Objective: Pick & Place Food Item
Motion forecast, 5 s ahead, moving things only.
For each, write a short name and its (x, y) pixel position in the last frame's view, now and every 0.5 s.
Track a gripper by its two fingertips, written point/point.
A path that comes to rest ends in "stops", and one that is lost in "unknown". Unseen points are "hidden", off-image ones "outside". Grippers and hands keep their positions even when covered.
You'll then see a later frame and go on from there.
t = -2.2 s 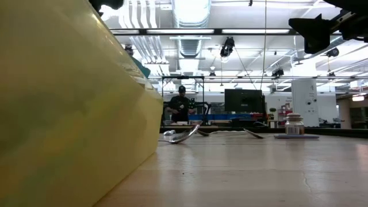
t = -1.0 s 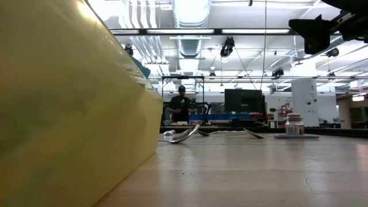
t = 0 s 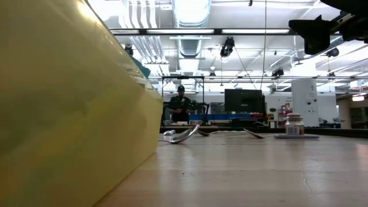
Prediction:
robot's left gripper: (30, 118)/(22, 121) (43, 97)/(37, 99) (90, 53)/(92, 49) (135, 74)/(139, 71) (163, 97)/(168, 96) (163, 125)/(168, 127) (160, 133)/(164, 136) (157, 140)/(161, 141) (158, 140)/(160, 141) (161, 140)/(161, 141) (162, 139)/(162, 139)

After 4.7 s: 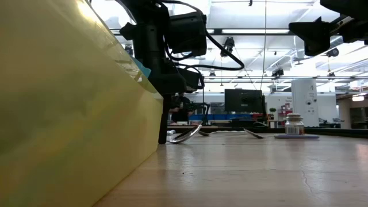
metal spoon: (173, 137) (171, 132) (164, 117) (142, 73) (141, 65) (146, 66) (144, 52) hidden hidden hidden hidden
robot's left gripper: (161, 140)/(161, 140) (160, 133)/(160, 133) (155, 118)/(155, 118) (139, 76)/(139, 76) (141, 68)/(141, 68) (147, 69)/(147, 69) (135, 54)/(135, 54) (80, 57)/(80, 56) (57, 88)/(57, 88) (44, 105)/(44, 105) (56, 99)/(53, 100)

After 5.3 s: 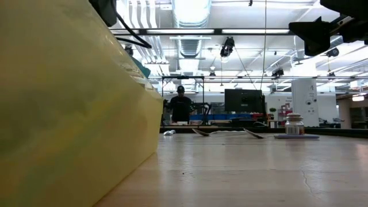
robot's left gripper: (58, 99)/(53, 100) (78, 79)/(78, 78) (139, 71)/(151, 68) (166, 102)/(177, 100) (165, 124)/(177, 122) (166, 127)/(177, 125) (168, 123)/(179, 122) (167, 124)/(178, 123) (168, 129)/(179, 127) (167, 118)/(178, 116) (163, 117)/(174, 117)

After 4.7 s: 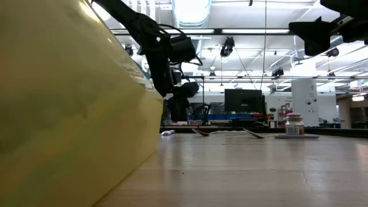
white marker pen: (168, 133) (168, 133) (168, 133) (168, 133) (169, 133) (163, 134) (160, 134) stops
robot's left gripper: (164, 112)/(175, 112) (162, 121)/(173, 121) (163, 130)/(174, 130) (164, 131)/(171, 131) (162, 133)/(169, 133) (144, 136)/(152, 137) (135, 136)/(143, 137) (136, 135)/(144, 137) (134, 133)/(151, 136) (138, 132)/(154, 135) (142, 132)/(154, 134)

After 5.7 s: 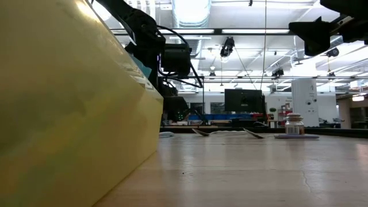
white marker pen: (161, 135) (163, 125) (163, 102) hidden hidden hidden hidden hidden hidden hidden hidden
robot's left gripper: (146, 133)/(146, 133) (151, 125)/(152, 125) (145, 88)/(145, 88) (97, 51)/(97, 51) (37, 65)/(37, 65) (17, 104)/(17, 104) (21, 100)/(22, 102) (37, 85)/(40, 84) (113, 61)/(124, 55) (164, 73)/(173, 62) (193, 107)/(203, 97)

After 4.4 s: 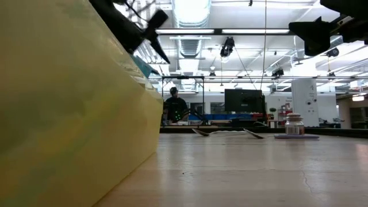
robot's left gripper: (156, 67)/(166, 56) (188, 103)/(198, 93) (191, 118)/(202, 109) (189, 126)/(199, 118) (193, 132)/(202, 124) (193, 128)/(199, 124) (194, 128)/(198, 125) (195, 132)/(199, 129) (199, 132)/(199, 132) (199, 130)/(199, 130) (200, 122)/(201, 121)

